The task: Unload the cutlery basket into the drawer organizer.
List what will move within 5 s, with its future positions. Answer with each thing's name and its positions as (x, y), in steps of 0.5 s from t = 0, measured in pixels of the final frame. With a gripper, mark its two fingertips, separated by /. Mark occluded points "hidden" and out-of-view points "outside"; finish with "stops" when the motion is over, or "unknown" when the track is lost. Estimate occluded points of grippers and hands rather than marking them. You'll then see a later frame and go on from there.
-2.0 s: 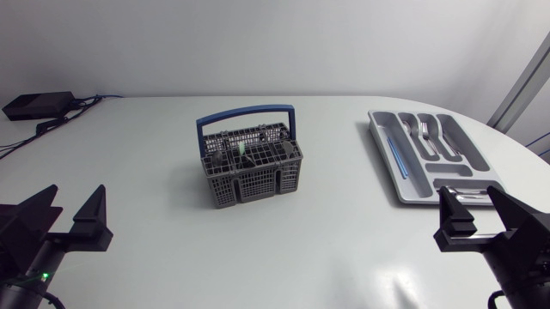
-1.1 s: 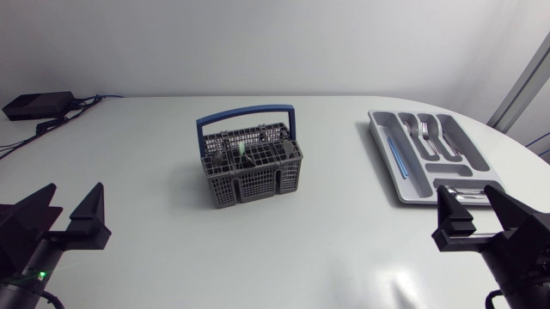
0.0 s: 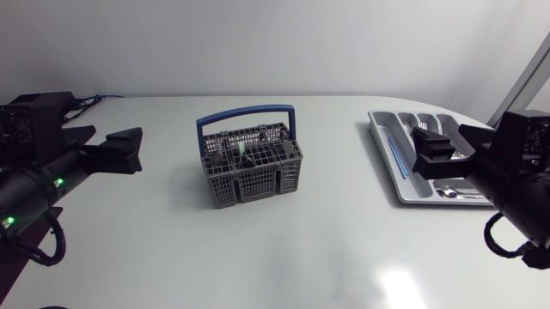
robot's left gripper: (99, 134)/(149, 137) (136, 132)/(182, 134) (158, 135)/(203, 132) (185, 152)/(227, 145) (210, 157)/(251, 147) (227, 167)/(265, 151) (233, 169)/(268, 148) (237, 176)/(271, 155) (249, 170)/(255, 166) (251, 167)/(251, 167) (249, 160)/(250, 160)
robot's right gripper: (409, 131)/(458, 130) (385, 134)/(433, 130) (351, 140)/(396, 130) (324, 142)/(366, 128) (318, 143)/(360, 129) (319, 149)/(359, 133) (326, 151)/(365, 136) (329, 158)/(368, 144) (330, 161)/(368, 146) (331, 165)/(368, 151) (330, 169)/(368, 154)

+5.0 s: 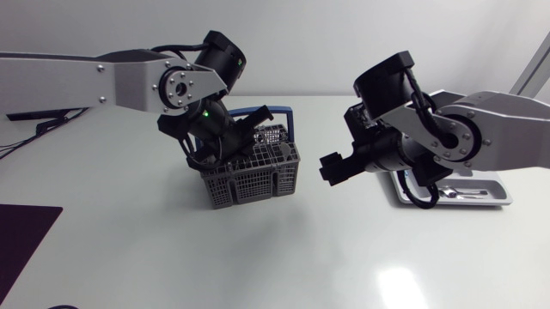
small metal spoon: (247, 164) (244, 155) (243, 138) (259, 137) (277, 149) (282, 150) (285, 151) (286, 150) (292, 152) (330, 164) (380, 171)
robot's left gripper: (249, 160)/(250, 160) (246, 145)/(247, 145) (244, 129)/(245, 128) (255, 121)/(256, 120) (275, 141)/(276, 141) (283, 147)/(283, 147) (284, 146)/(285, 145) (284, 145)/(285, 144) (277, 148)/(297, 122) (261, 108)/(291, 63) (262, 97)/(294, 57)
robot's right gripper: (330, 169)/(368, 154) (330, 173)/(367, 157) (326, 175)/(363, 158) (323, 155)/(365, 137) (305, 174)/(341, 148) (282, 182)/(307, 156) (280, 175)/(291, 164) (283, 167)/(284, 166) (284, 170)/(284, 170) (328, 179)/(328, 179) (372, 179)/(372, 179)

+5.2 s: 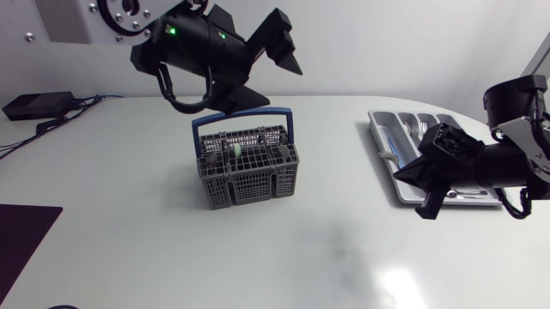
small metal spoon: (399, 171) (436, 182) (460, 180) (465, 180) (464, 186) (462, 192) (463, 192) (463, 192) (463, 192) hidden hidden
robot's left gripper: (268, 107)/(304, 77) (272, 121)/(311, 108) (272, 129)/(309, 126) (270, 140)/(307, 145) (271, 155)/(311, 153) (273, 161)/(312, 148) (273, 163)/(309, 143) (271, 168)/(303, 144) (265, 167)/(296, 145) stops
robot's right gripper: (392, 179)/(392, 179) (430, 191)/(430, 191) (462, 182)/(462, 182) (469, 184)/(470, 179) (472, 186)/(474, 172) (471, 178)/(479, 155) (434, 169)/(447, 141) (387, 180)/(400, 152) (369, 195)/(382, 166) (364, 200)/(377, 171) (360, 204)/(373, 174)

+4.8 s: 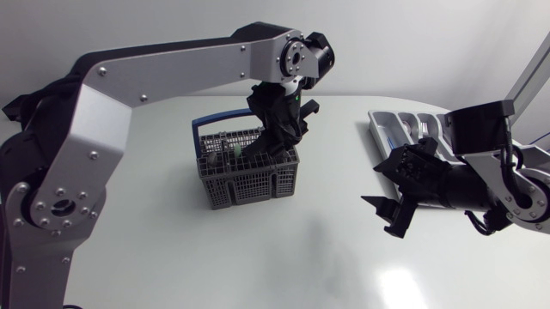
robot's left gripper: (267, 166)/(296, 145) (268, 166)/(297, 145) (269, 166)/(297, 145) (269, 164)/(297, 143) (268, 154)/(297, 131) (269, 157)/(298, 133) (271, 158)/(299, 133) (270, 163)/(298, 139) stops
robot's right gripper: (361, 201)/(374, 171) (360, 204)/(373, 175) (360, 207)/(373, 178) (359, 211)/(371, 181) (359, 212)/(371, 182) (358, 211)/(370, 181) (357, 210)/(369, 180) (356, 211)/(368, 181) stops

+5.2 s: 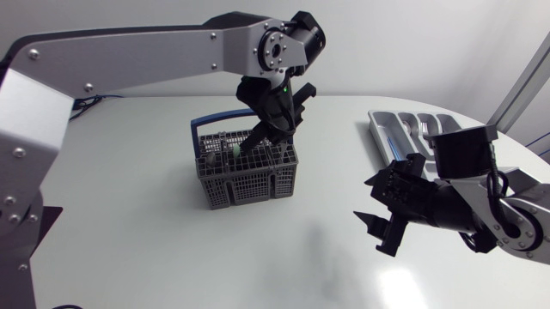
wide-handled metal spoon: (283, 153) (281, 143) (283, 136) (299, 140) (312, 146) (320, 151) (328, 157) (337, 164) (389, 175) (442, 179) (464, 182)
robot's left gripper: (269, 156)/(297, 131) (266, 144)/(296, 116) (266, 137)/(297, 105) (278, 137)/(312, 99) (298, 151)/(333, 112) (302, 158)/(338, 120) (308, 160)/(344, 121) (281, 121)/(309, 77) (224, 124)/(256, 90) (212, 145)/(250, 122) (202, 157)/(243, 142)
robot's right gripper: (354, 215)/(366, 185) (352, 216)/(364, 185) (351, 215)/(364, 184) (339, 184)/(359, 155) (314, 170)/(332, 149) (314, 158)/(323, 147) (316, 156)/(316, 155) (323, 170)/(323, 170) (378, 180)/(378, 180) (439, 182)/(439, 182) (461, 185)/(461, 185)

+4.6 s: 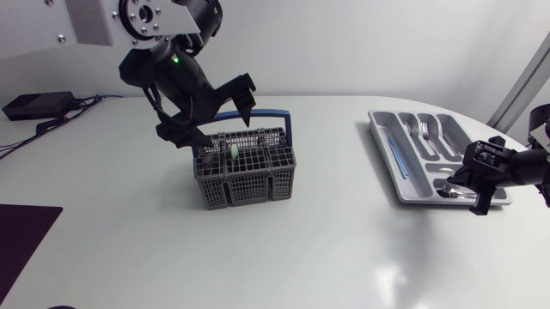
wide-handled metal spoon: (452, 179) (467, 183) (469, 194) stops
robot's left gripper: (210, 150)/(249, 130) (200, 158)/(241, 144) (196, 162)/(237, 152) (189, 163)/(231, 151) (179, 171)/(221, 162) (176, 172)/(215, 167) (173, 177)/(210, 177) (166, 186)/(199, 190) (165, 191)/(196, 198) (167, 196)/(197, 204) (167, 197)/(197, 205)
robot's right gripper: (446, 183)/(446, 183) (463, 184)/(463, 184) (466, 187)/(471, 171) (446, 169)/(459, 142) (368, 168)/(385, 140) (301, 156)/(322, 136) (256, 146)/(282, 135) (225, 159)/(253, 149) (206, 157)/(235, 149) (195, 157)/(223, 149) (197, 160)/(218, 154)

